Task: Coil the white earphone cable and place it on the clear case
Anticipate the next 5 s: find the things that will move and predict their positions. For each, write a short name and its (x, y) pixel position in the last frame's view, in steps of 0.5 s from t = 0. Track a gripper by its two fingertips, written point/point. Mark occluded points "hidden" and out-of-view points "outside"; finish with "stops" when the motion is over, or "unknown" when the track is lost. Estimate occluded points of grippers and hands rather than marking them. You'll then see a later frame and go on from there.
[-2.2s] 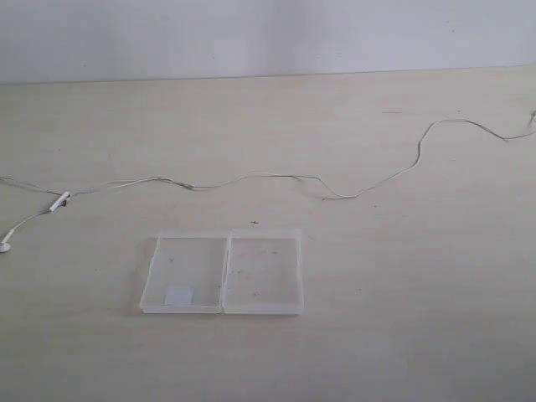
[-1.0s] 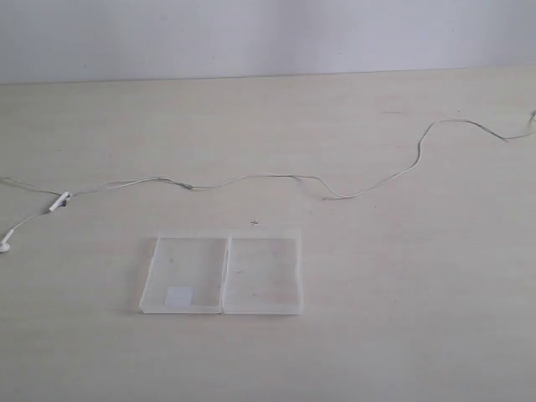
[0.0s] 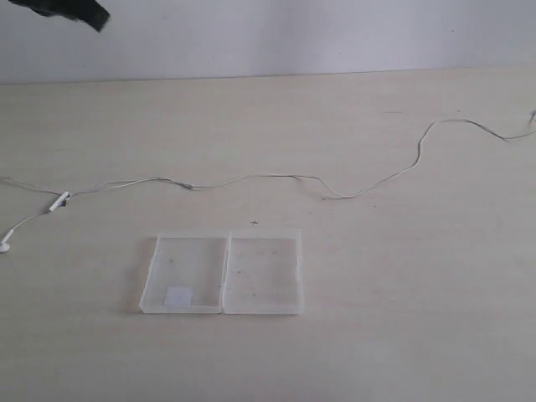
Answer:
white earphone cable: (260, 174) (260, 174) (260, 174) (260, 174) (260, 174) (260, 174) (260, 174) (260, 174) (260, 174) (253, 158) (267, 119)
robot's left gripper: (84, 13)/(84, 13) (194, 75)/(194, 75) (221, 112)/(223, 130) (233, 155)/(234, 186) (218, 172)/(218, 202) (217, 175)/(217, 205) (221, 180)/(222, 202) (219, 183)/(219, 205) (217, 188)/(217, 189) (226, 144)/(226, 145) (264, 37)/(264, 38)

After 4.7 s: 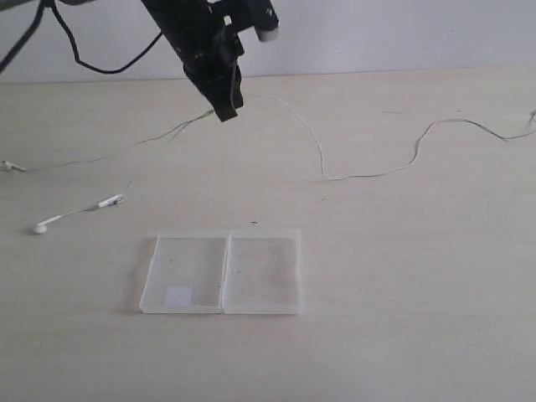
white earphone cable: (248, 147) (281, 100) (279, 102) (273, 102) (262, 106) (256, 103) (258, 103) (261, 105) (261, 105) (256, 103) (262, 111)
robot's left gripper: (240, 103)/(240, 104) outside outside outside outside outside outside outside outside outside outside

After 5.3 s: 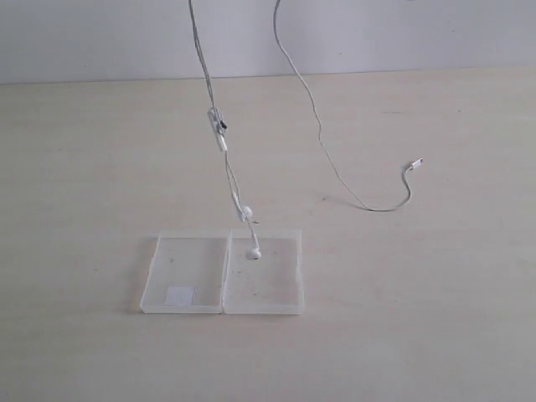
white earphone cable: (276, 124) (251, 102) (267, 113) (256, 114) (249, 112) (263, 110) (267, 113) (279, 109) (343, 107) (362, 109) (307, 108)
robot's right gripper: outside outside (241, 22)/(262, 6) outside outside outside outside outside outside outside outside

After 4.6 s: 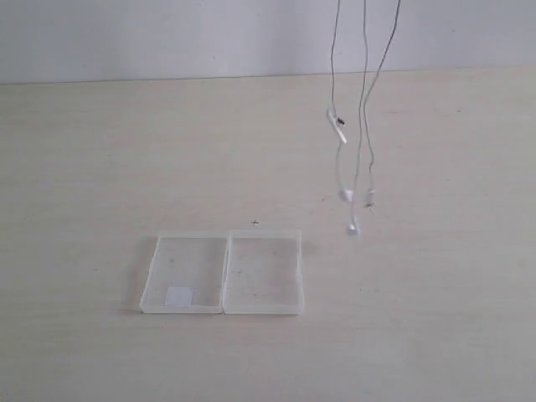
white earphone cable: (355, 114) (295, 106) (313, 122) (297, 123) (299, 124) (296, 131) (297, 125) (310, 125) (310, 124) (304, 124) (294, 125)
robot's left gripper: outside outside outside outside/(314, 18) outside/(356, 40) outside/(385, 27) outside/(384, 26) (348, 18)/(375, 60) (354, 35)/(365, 52) (351, 34)/(369, 58) (350, 53)/(363, 73)

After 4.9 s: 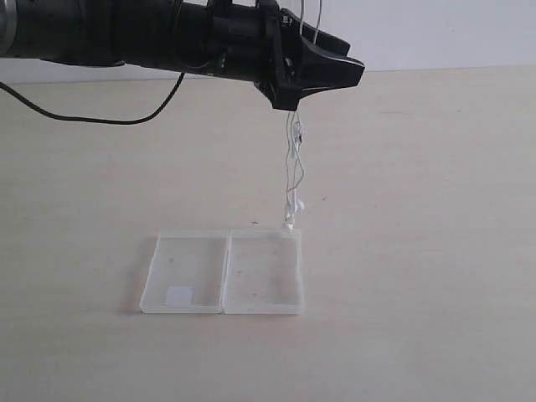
white earphone cable: (297, 127) (274, 112) (252, 96) (240, 85) (238, 73) (243, 57) (244, 70) (242, 84) (235, 83) (237, 88) (241, 95)
robot's left gripper: (349, 51)/(365, 75) (348, 60)/(348, 60) (291, 32)/(291, 33) outside outside outside outside outside outside stops
robot's right gripper: outside outside outside outside outside outside/(400, 24) (311, 145)/(331, 165) (308, 134)/(332, 105) (290, 77)/(308, 19) (271, 34)/outside (226, 94)/(238, 52)

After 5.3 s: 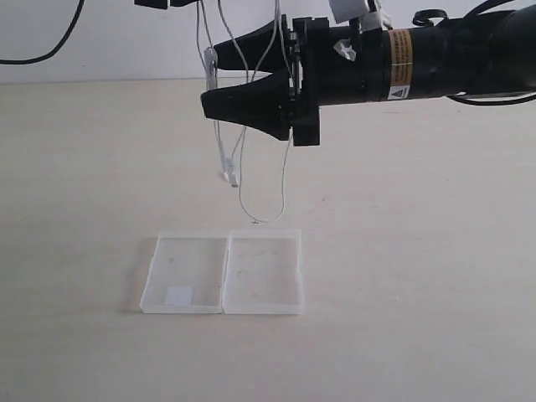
white earphone cable: (243, 99) (234, 84) (239, 92) (243, 96) (245, 98) (247, 99) (249, 100) (270, 94) (279, 94) (263, 125) (228, 211)
robot's left gripper: outside outside outside outside outside outside outside outside/(237, 14) outside/(197, 14) (182, 24)/(192, 35) (182, 25)/(189, 31)
robot's right gripper: (199, 104)/(211, 57) (193, 82)/(212, 48) (178, 83)/(193, 62) (186, 69)/(186, 69) (196, 73)/(196, 73) (200, 75)/(201, 75) (209, 81)/(209, 81) (245, 87)/(245, 86) (252, 79)/(252, 79) (218, 104)/(218, 104) (184, 189)/(185, 189)

